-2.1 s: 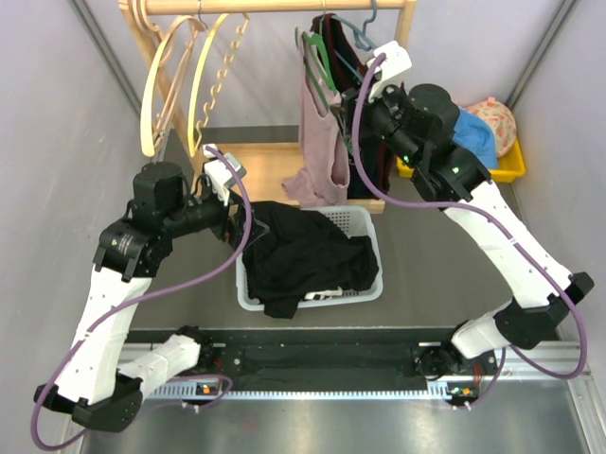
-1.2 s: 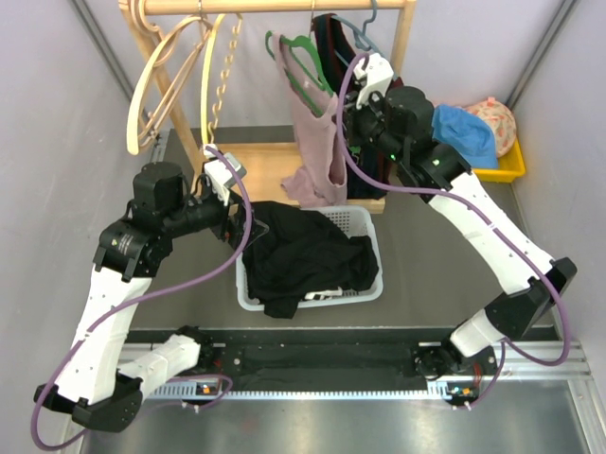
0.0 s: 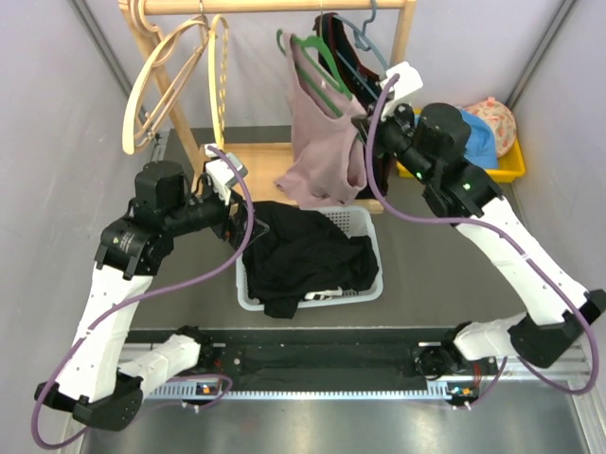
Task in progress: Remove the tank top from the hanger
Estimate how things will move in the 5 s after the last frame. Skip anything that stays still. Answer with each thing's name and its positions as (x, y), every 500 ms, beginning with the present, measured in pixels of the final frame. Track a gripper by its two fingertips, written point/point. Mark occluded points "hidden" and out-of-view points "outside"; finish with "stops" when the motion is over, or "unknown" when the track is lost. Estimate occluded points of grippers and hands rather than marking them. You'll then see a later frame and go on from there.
pink tank top: (324, 139) (348, 123) (340, 149) (331, 177) (320, 217) (312, 246) (311, 247) (311, 247) (311, 246) (311, 246) (317, 240)
green hanger: (324, 76) (358, 72) (348, 99) (336, 131) (317, 185) (302, 222) (297, 217) (294, 214) stops
robot's left gripper: (243, 199)/(267, 226) (242, 193)/(267, 221) (242, 193)/(266, 221) (230, 172)/(256, 209) (231, 168)/(253, 215) (255, 206)/(259, 233) (257, 225)/(257, 227) stops
robot's right gripper: (354, 118)/(355, 118) (406, 127)/(406, 127) (426, 128)/(426, 128) (404, 183)/(404, 183) (376, 229)/(376, 228) (370, 237)/(370, 236) (358, 215)/(365, 191) (390, 217)/(419, 187) (360, 225)/(372, 208) (349, 206)/(354, 198) (367, 204)/(367, 204)

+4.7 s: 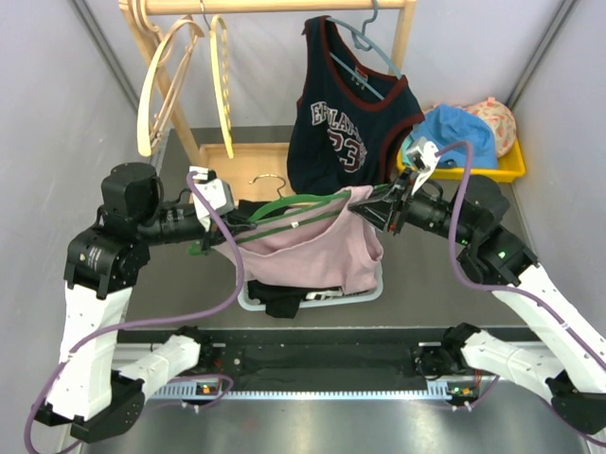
pink tank top: (311, 246) (320, 237) (326, 231) (314, 238) (301, 244) (301, 254) (301, 263) stops
green hanger: (294, 213) (296, 210) (298, 204) (297, 188) (295, 175) (295, 231) (294, 290) (294, 320) stops
robot's left gripper: (255, 222)/(256, 223) (257, 220)/(257, 222) (257, 218)/(258, 220) (258, 219)/(259, 221) (248, 189)/(248, 191) (256, 214)/(256, 215) (258, 233)/(258, 239) (262, 253)/(262, 256) (261, 252)/(261, 255) (263, 236)/(264, 241) (263, 227)/(264, 232)
robot's right gripper: (350, 205)/(352, 202) (379, 195)/(379, 195) (420, 172)/(420, 172) (414, 177)/(414, 177) (362, 209)/(382, 185) (399, 218)/(425, 176) (348, 216)/(356, 184) (338, 281)/(343, 251) (354, 315)/(355, 281) (345, 330)/(345, 301) (337, 340)/(337, 313)

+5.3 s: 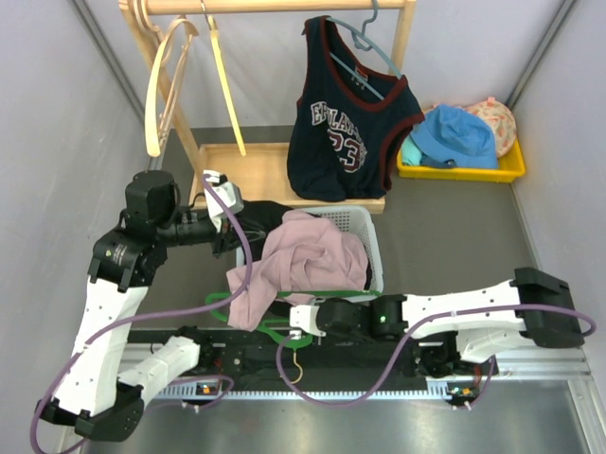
pink tank top: (300, 266) (312, 247) (310, 233) (308, 220) (308, 226) (308, 233) (310, 238) (312, 239) stops
green hanger: (294, 320) (298, 294) (306, 260) (315, 226) (314, 235) (313, 249) (309, 247) (303, 234) (300, 233) (301, 236) (324, 219)
white laundry basket: (309, 257) (319, 246) (322, 242) (325, 238) stops
black garment: (303, 257) (311, 243) (313, 240) stops
robot's left gripper: (263, 227)/(265, 232) (262, 224)/(264, 229) (260, 219)/(263, 230) (254, 212)/(258, 226) (240, 210)/(249, 244) (251, 224)/(255, 249) (257, 241)/(257, 242) (258, 237)/(259, 239) (258, 238)/(258, 239) (257, 238)/(258, 239) (254, 211)/(263, 256)
robot's right gripper: (333, 329)/(334, 316) (331, 314)/(331, 313) (332, 275)/(332, 274) (347, 262)/(348, 261) (339, 278)/(339, 277) (335, 278)/(335, 277) (336, 264)/(333, 246) (341, 250)/(352, 202) (324, 235)/(332, 203) (328, 232)/(328, 229) (333, 227)/(334, 226)

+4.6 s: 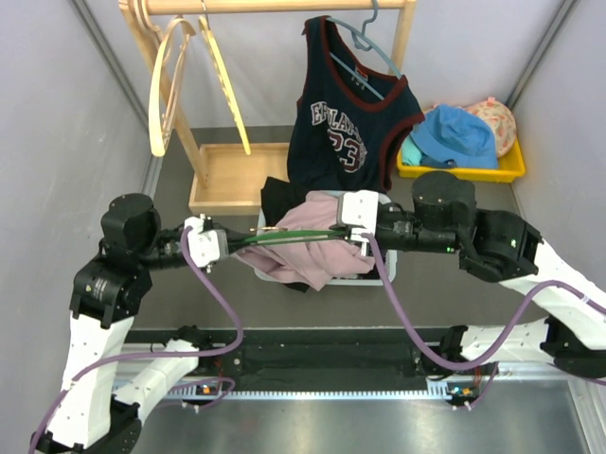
pink tank top: (312, 239) (316, 239) (319, 237) (320, 233) (321, 233) (322, 233) (322, 233) (322, 234) (322, 234) (329, 237) (321, 250)
green hanger: (301, 236) (328, 216) (342, 205) (345, 204) (352, 208) (358, 211) (363, 216) (378, 225) (423, 236) (372, 166) (337, 99)
white laundry basket: (326, 237) (326, 237) (326, 237) (326, 237) (326, 237) (326, 237) (326, 237) (326, 237) (326, 237) (326, 237) (314, 251)
black garment: (316, 236) (316, 236) (316, 236) (316, 236) (316, 236) (316, 236) (316, 236) (316, 236) (316, 236) (316, 236) (303, 251)
robot's left gripper: (258, 237)/(258, 239) (253, 207)/(263, 254) (257, 211)/(271, 252) (276, 204)/(291, 239) (285, 214)/(285, 214) (274, 199)/(292, 232) (288, 217)/(289, 220) (281, 203)/(281, 203) (284, 180)/(284, 180) (280, 229)/(292, 251) (267, 259)/(276, 289)
robot's right gripper: (328, 233)/(328, 231) (339, 223)/(339, 222) (384, 212)/(384, 212) (373, 209)/(373, 209) (369, 211)/(369, 211) (387, 215)/(387, 214) (378, 217)/(378, 217) (398, 227)/(398, 227) (452, 246)/(452, 246) (381, 165)/(381, 164) (359, 95)/(360, 95)

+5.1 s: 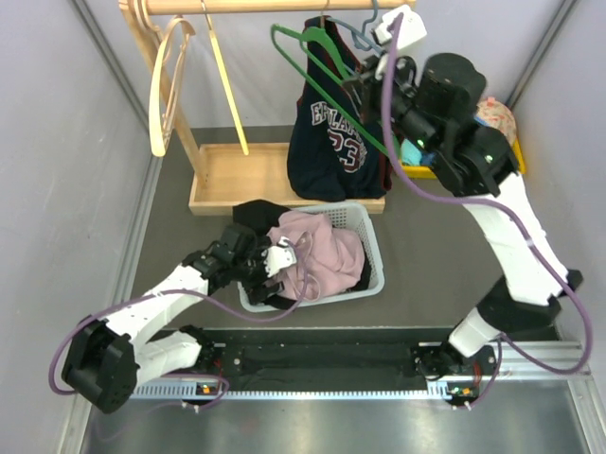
green hanger: (329, 80) (303, 81) (291, 69) (283, 74) (272, 76) (264, 77) (270, 74) (268, 75) stops
robot's left gripper: (264, 264)/(273, 294) (269, 189)/(290, 221) (262, 211)/(282, 243) (256, 209)/(275, 244) (254, 211)/(275, 244) (254, 204)/(276, 237) (254, 199)/(277, 231) stops
robot's right gripper: (344, 81)/(344, 81) (312, 82)/(312, 82) (301, 72)/(301, 72) (297, 73)/(297, 73) (286, 78)/(286, 78) (266, 86)/(276, 80) (349, 70)/(374, 59) (391, 77)/(416, 69) (388, 91)/(400, 86) (382, 103)/(386, 101) (390, 91)/(392, 90)

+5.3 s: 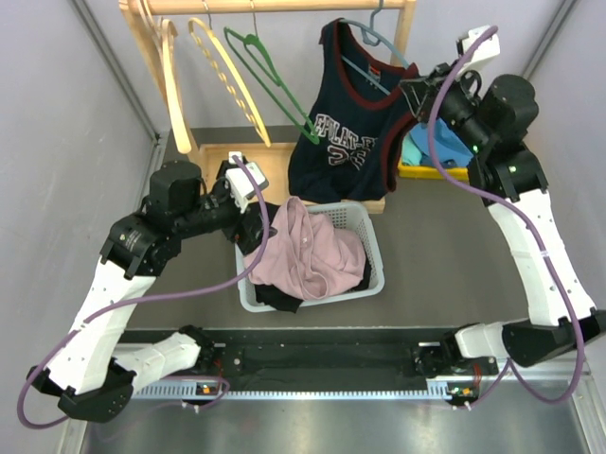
navy basketball tank top: (351, 120) (346, 121) (358, 124) (385, 115) (437, 109) (461, 139) (482, 170) (530, 239) (453, 200) (375, 157) (372, 169)
light blue hanger: (374, 56) (365, 56) (369, 52) (408, 49) (474, 40) (465, 97) (451, 157) (542, 264) (446, 206) (344, 144) (351, 165)
robot's left gripper: (254, 196)/(276, 230) (254, 196)/(275, 230) (253, 195)/(275, 230) (251, 195)/(273, 229) (251, 194)/(273, 228) (250, 189)/(272, 225) (249, 189)/(272, 223) (251, 190)/(273, 225) (285, 208)/(293, 245) (275, 219)/(289, 259) (302, 198)/(316, 238)
robot's right gripper: (402, 82)/(405, 81) (391, 86)/(394, 85) (402, 60)/(405, 59) (434, 64)/(438, 62) (546, 79)/(551, 75) (514, 73)/(518, 69) (558, 32)/(560, 30) outside outside (390, 40)/(390, 40) (375, 57)/(375, 57)

